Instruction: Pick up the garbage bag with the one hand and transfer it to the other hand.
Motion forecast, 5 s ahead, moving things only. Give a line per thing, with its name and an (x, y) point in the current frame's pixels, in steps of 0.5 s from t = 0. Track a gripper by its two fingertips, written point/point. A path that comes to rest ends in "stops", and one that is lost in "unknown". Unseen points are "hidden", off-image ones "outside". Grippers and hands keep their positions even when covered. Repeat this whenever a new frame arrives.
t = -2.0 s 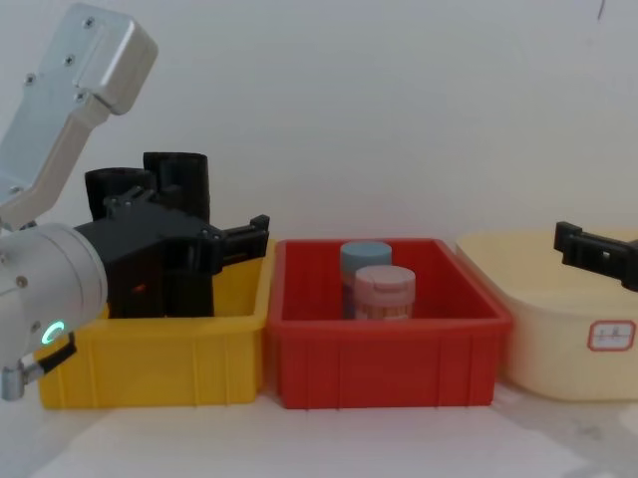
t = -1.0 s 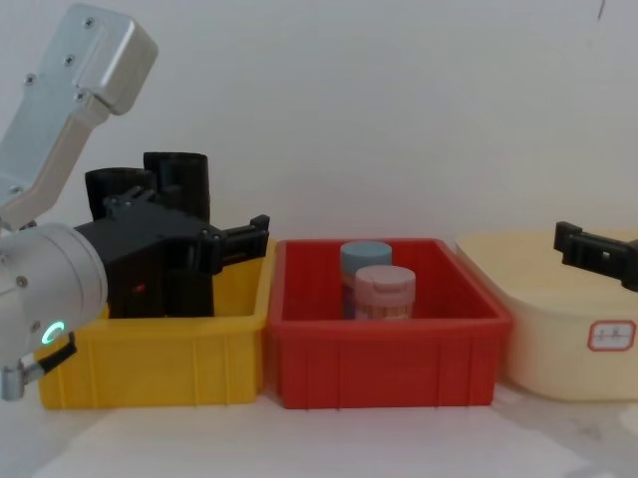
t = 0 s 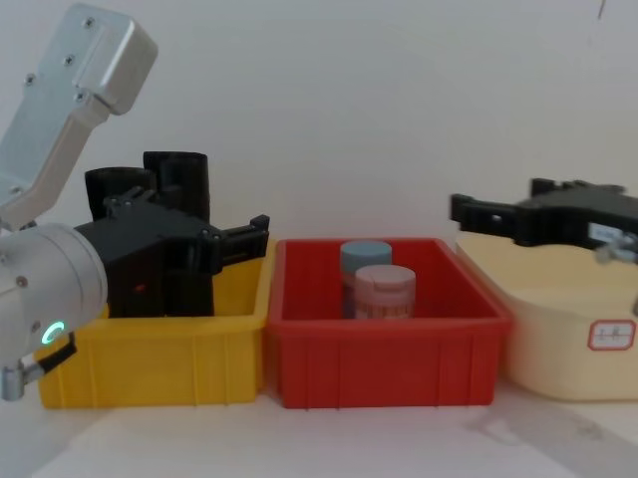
pink-lidded toothpick jar: (385, 319) (385, 319) (385, 319) (385, 319) (385, 319) (385, 319) (385, 319) (384, 319) (383, 319) (390, 277) (427, 226)
robot's right gripper: (451, 201)/(527, 183) (382, 203)/(448, 183) (358, 215)/(419, 196) (344, 238)/(403, 216) (347, 260)/(403, 238) (348, 278)/(403, 256) (349, 289)/(403, 268) (353, 294)/(401, 276) (360, 293)/(395, 279) (362, 263)/(398, 250) (393, 162)/(432, 151)

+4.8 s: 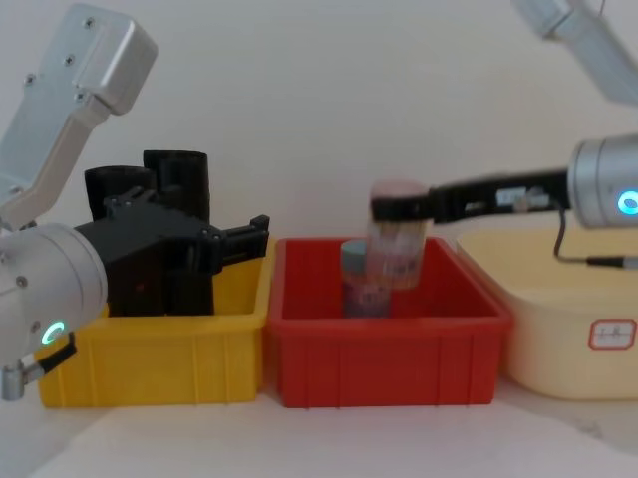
pink-lidded toothpick jar: (397, 235) (472, 212) (547, 189) (611, 193) (625, 286) stops
robot's left gripper: (185, 191)/(267, 224) (185, 190)/(267, 224) (185, 191)/(267, 224) (185, 191)/(267, 224) (185, 191)/(267, 224) (153, 167)/(239, 199) (71, 156)/(168, 182) (21, 184)/(125, 195) (48, 218)/(141, 220) (63, 209)/(150, 211) (82, 199)/(166, 203)
robot's right gripper: (376, 204)/(413, 192) (435, 104)/(476, 93) (522, 84)/(568, 70) (588, 138)/outside (613, 165)/outside (621, 172)/outside stops

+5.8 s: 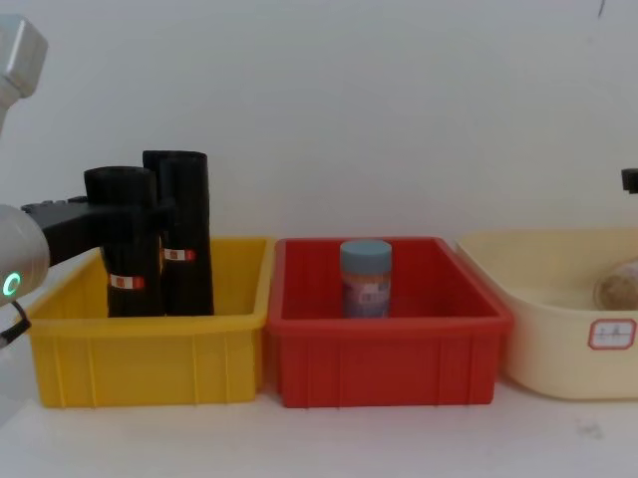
black garbage bag roll: (131, 265) (131, 265) (132, 263) (134, 252) (136, 238) (144, 160) (156, 39) hidden hidden hidden hidden
robot's left gripper: (91, 200)/(173, 205) (104, 197)/(182, 202) (124, 197)/(169, 201) (127, 197)/(168, 200) (128, 191)/(168, 194) (117, 97)/(157, 91) outside outside outside outside outside
robot's right gripper: (625, 175)/outside (625, 175)/outside (625, 175)/outside (625, 175)/outside (625, 175)/outside (625, 175)/outside (622, 176)/outside (598, 169)/outside (565, 150)/(623, 125) (530, 122)/(575, 95) (483, 130)/(528, 97)

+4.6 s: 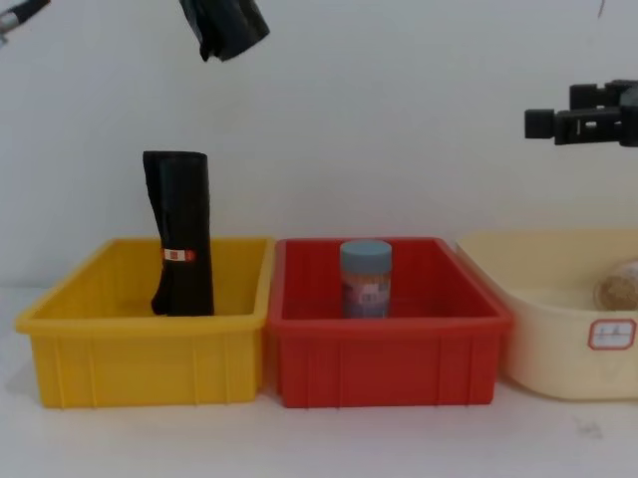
black garbage bag roll: hidden (258, 24) (282, 25) (304, 25) (313, 25) (315, 25) (315, 25) (315, 25) (315, 25) (311, 26) (306, 26)
robot's right gripper: (523, 119)/(567, 92) (467, 134)/(513, 99) (407, 130)/(456, 92) (382, 110)/(431, 79) (350, 89)/(398, 70) (332, 79)/(379, 58) (322, 83)/(368, 53) (310, 85)/(354, 54) (290, 81)/(334, 54) (282, 74)/(316, 54) (285, 70)/(309, 56)

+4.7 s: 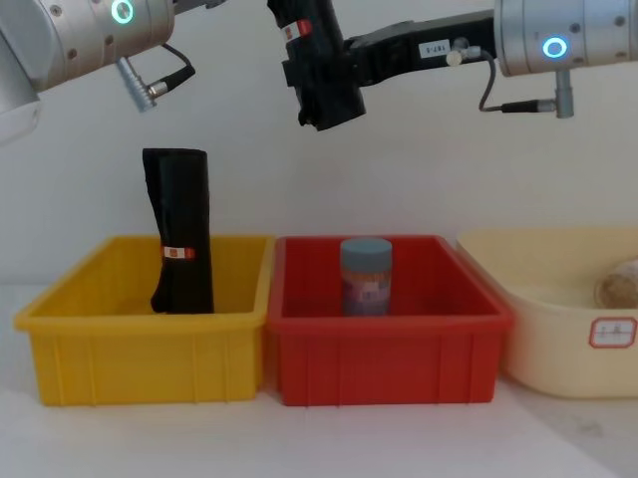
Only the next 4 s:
black garbage bag roll: (308, 26) (305, 26) (327, 22) (387, 13) (447, 5) (514, 10) (584, 47) (612, 170) (599, 282)
robot's right gripper: (285, 71)/(311, 56) (284, 70)/(308, 56) (283, 69)/(307, 55) (318, 55)/(343, 42) (409, 14)/(437, 3) (518, 9)/(551, 0) (584, 80)/(617, 71) (624, 184)/outside (628, 224)/outside

